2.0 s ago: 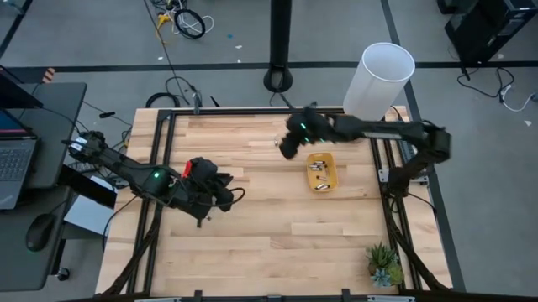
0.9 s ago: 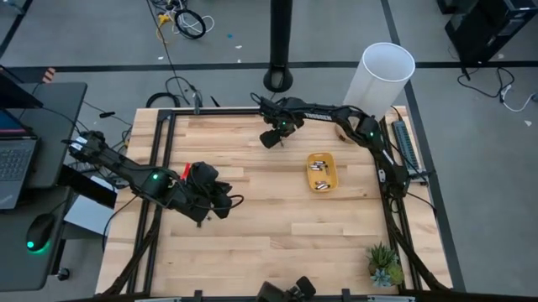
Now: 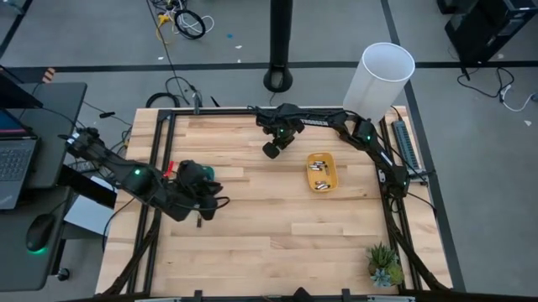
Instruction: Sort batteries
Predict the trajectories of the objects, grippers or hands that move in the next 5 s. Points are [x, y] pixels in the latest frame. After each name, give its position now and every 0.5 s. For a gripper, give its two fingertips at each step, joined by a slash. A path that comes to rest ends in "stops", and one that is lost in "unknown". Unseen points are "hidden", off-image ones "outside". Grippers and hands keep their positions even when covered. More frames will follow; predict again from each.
silver battery: hidden hidden [230, 158] hidden hidden hidden hidden [244, 146] [255, 157] [272, 174] hidden
robot's left gripper: [221, 185]/[223, 188] [220, 184]/[222, 187] [215, 175]/[217, 177] [223, 156]/[226, 159] [230, 154]/[235, 161] [227, 134]/[232, 141] [229, 138]/[232, 144] [235, 137]/[235, 138] [243, 132]/[243, 132] [249, 147]/[249, 148] [247, 153]/[247, 153]
robot's right gripper: [281, 150]/[283, 149] [278, 149]/[278, 149] [268, 156]/[270, 153] [269, 152]/[271, 145] [291, 165]/[293, 159] [301, 176]/[304, 171] [301, 175]/[303, 170] [302, 175]/[304, 170] [293, 175]/[295, 170] [287, 183]/[286, 172] [287, 190]/[284, 180]

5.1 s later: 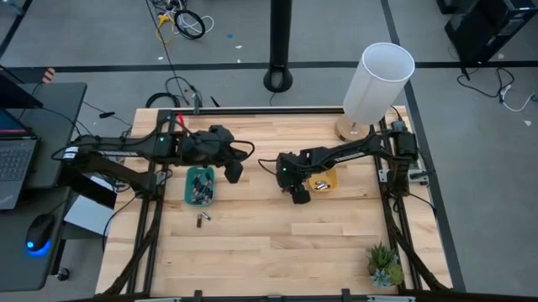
robot's left gripper: [247, 154]/[247, 154] [246, 154]/[246, 155] [246, 154]/[246, 154] [246, 158]/[246, 160] [213, 216]/[217, 218] [199, 224]/[206, 224] [192, 220]/[201, 220] [196, 220]/[203, 221] [199, 220]/[201, 221] [203, 220]/[206, 221] [211, 205]/[214, 205]
robot's right gripper: [288, 193]/[285, 183] [288, 193]/[287, 190] [291, 184]/[291, 183] [320, 169]/[321, 162] [300, 160]/[304, 152] [291, 164]/[293, 158] stops

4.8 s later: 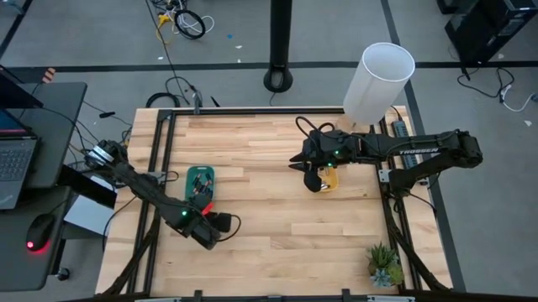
robot's left gripper: [213, 220]/[216, 220] [192, 181]/[199, 182] [210, 210]/[218, 213] [206, 219]/[214, 219] [204, 212]/[211, 211] [202, 213]/[210, 211] [202, 217]/[209, 216] [208, 219]/[209, 219] [216, 209]/[218, 209] [233, 195]/[233, 195] [244, 198]/[245, 198]
robot's right gripper: [290, 166]/[290, 161] [289, 168]/[289, 162] [287, 167]/[288, 162] [286, 170]/[287, 165] [287, 176]/[286, 170] [287, 172]/[286, 167] [287, 171]/[286, 166] [286, 168]/[286, 164] [289, 176]/[288, 172] [287, 193]/[287, 188] [282, 222]/[278, 213]

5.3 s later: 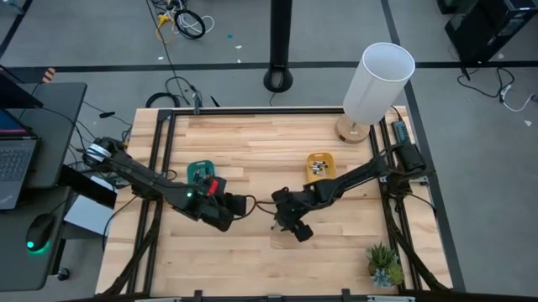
silver battery: [274, 226] hidden hidden hidden hidden [319, 175] stops
robot's left gripper: [236, 197]/[237, 197] [233, 197]/[234, 197] [237, 196]/[237, 196] [247, 188]/[248, 189] [241, 166]/[241, 167] [199, 138]/[200, 138] [196, 148]/[196, 148] [204, 161]/[204, 161] [207, 167]/[207, 167] stops
robot's right gripper: [282, 231]/[275, 220] [283, 232]/[282, 231] [283, 204]/[283, 203] [313, 167]/[314, 164] [318, 170]/[320, 165] [345, 150]/[346, 149] [366, 144]/[366, 143] [363, 148]/[363, 148] [339, 160]/[339, 160] [334, 173]/[334, 172] [334, 172]/[334, 171]

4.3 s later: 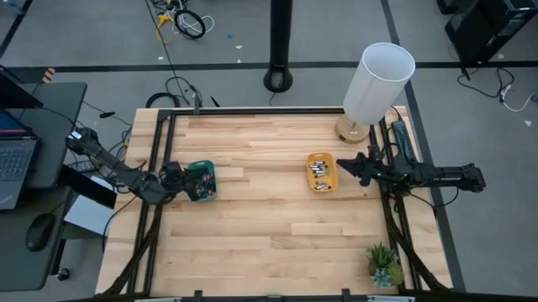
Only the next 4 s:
robot's left gripper: [208, 169]/[208, 169] [208, 170]/[208, 170] [208, 170]/[208, 170] [207, 169]/[208, 169] [188, 142]/[189, 142] [184, 139]/[185, 139] stops
robot's right gripper: [336, 161]/[336, 160] [334, 172]/[334, 171] stops

